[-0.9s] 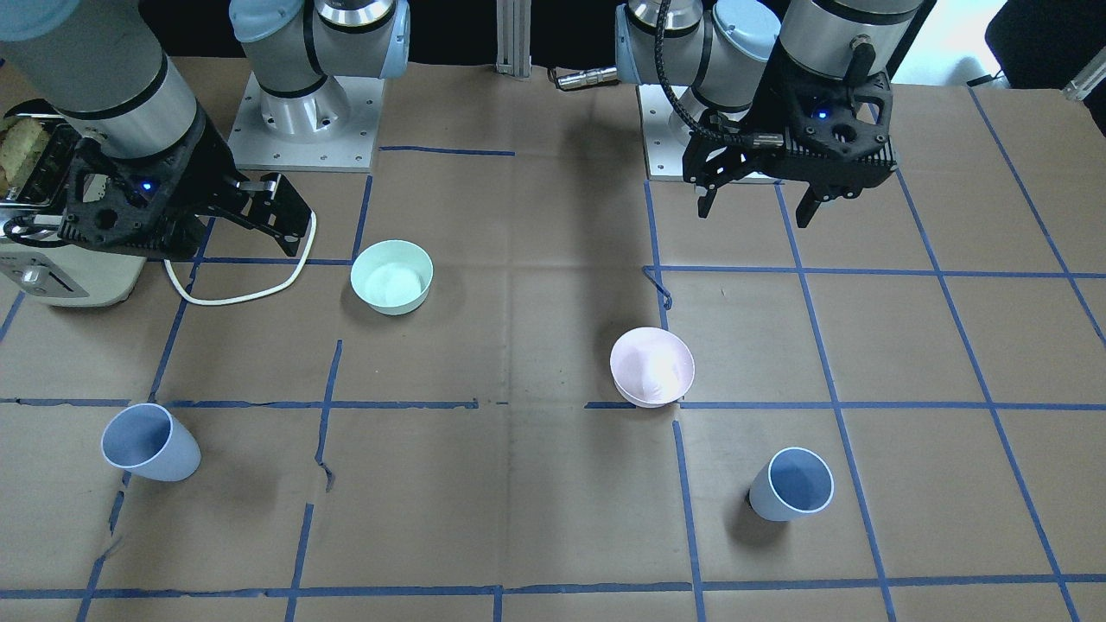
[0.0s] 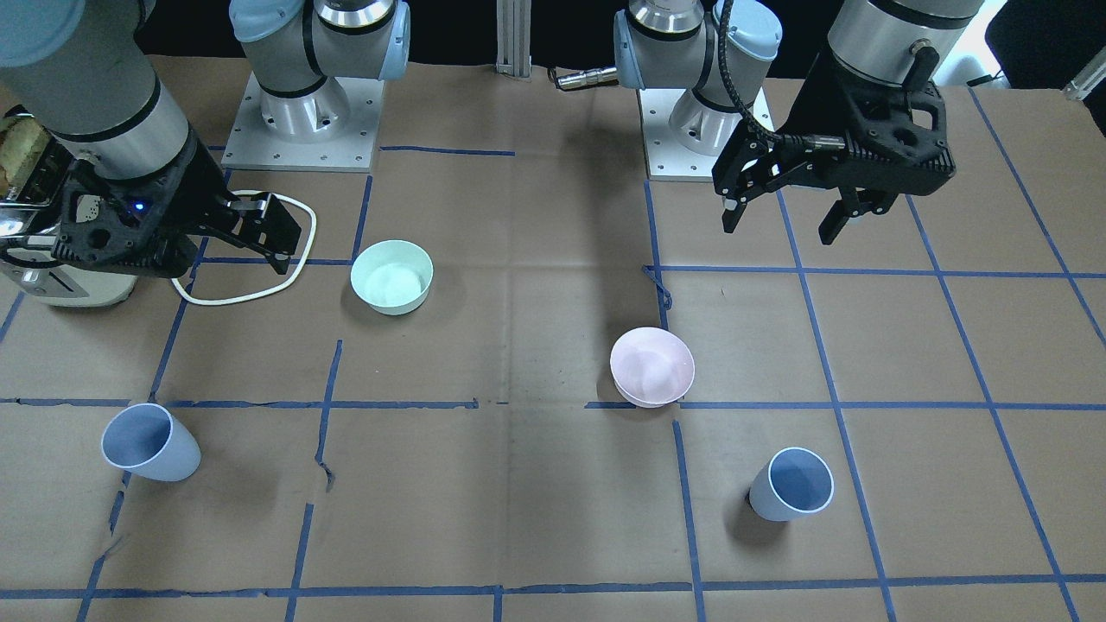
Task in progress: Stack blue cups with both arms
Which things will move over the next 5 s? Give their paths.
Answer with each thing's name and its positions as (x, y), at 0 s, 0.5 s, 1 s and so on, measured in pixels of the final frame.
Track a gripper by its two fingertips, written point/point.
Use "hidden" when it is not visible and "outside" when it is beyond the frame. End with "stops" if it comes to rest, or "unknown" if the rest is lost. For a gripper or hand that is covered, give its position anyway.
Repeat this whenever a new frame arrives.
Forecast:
light blue cup: (150, 442) (150, 442) (150, 442) (150, 442) (150, 442) (144, 438) (137, 432) (139, 388) (141, 343) (143, 299) (152, 299)
light blue cup: (791, 484) (791, 484) (791, 484) (791, 484) (791, 484) (789, 485) (783, 485) (697, 474) (611, 462) (525, 451) (511, 449)
robot's left gripper: (817, 240)/(729, 229) (819, 252)/(730, 241) (822, 323)/(737, 315) (826, 406)/(750, 402) (808, 455)/(736, 451) (788, 481)/(722, 478) (762, 485)/(739, 484) (734, 477)/(730, 477) (577, 467)/(573, 468) (485, 449)/(481, 450) (493, 449)/(469, 451)
robot's right gripper: (282, 268)/(197, 261) (191, 313)/(101, 315) (113, 395)/(19, 407) (116, 441)/(30, 453) (151, 436)/(78, 446) (145, 435)/(101, 440) (100, 431)/(96, 432) (58, 332)/(53, 332) (89, 288)/(85, 288) (106, 290)/(102, 289) (106, 290)/(102, 290)

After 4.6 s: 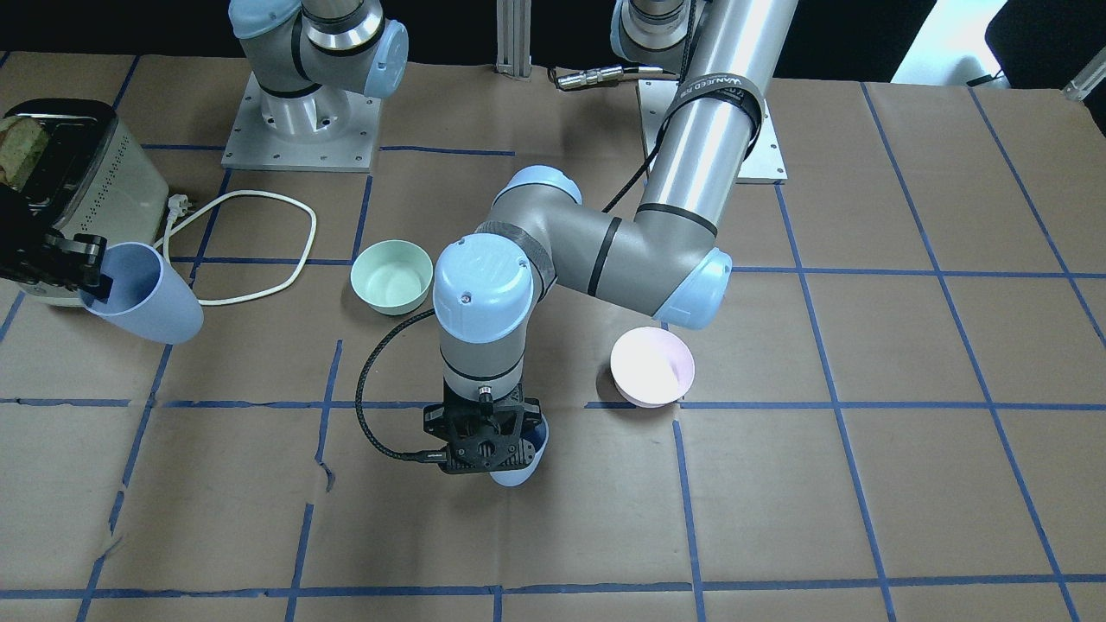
light blue cup: (143, 294) (153, 299) (163, 305) (238, 330) (368, 371) (486, 409) (495, 420) (504, 432) stops
robot's left gripper: (484, 449)/(481, 449) (496, 448)/(465, 451) (522, 422)/(446, 425) (660, 343)/(577, 337) (767, 277)/(686, 267) (775, 244)/(694, 233) (771, 238)/(690, 227) (777, 240)/(695, 229) (778, 237)/(697, 227) (774, 251)/(694, 241) (774, 287)/(694, 277)
robot's right gripper: (106, 290)/(102, 290) (106, 291)/(102, 291) (106, 299)/(102, 299) (184, 323)/(180, 323) (313, 364)/(308, 363) (453, 394)/(449, 392) (473, 410)/(469, 409) (475, 421)/(471, 420) (486, 441)/(459, 434) (454, 400)/(376, 381) (333, 291)/(247, 281)

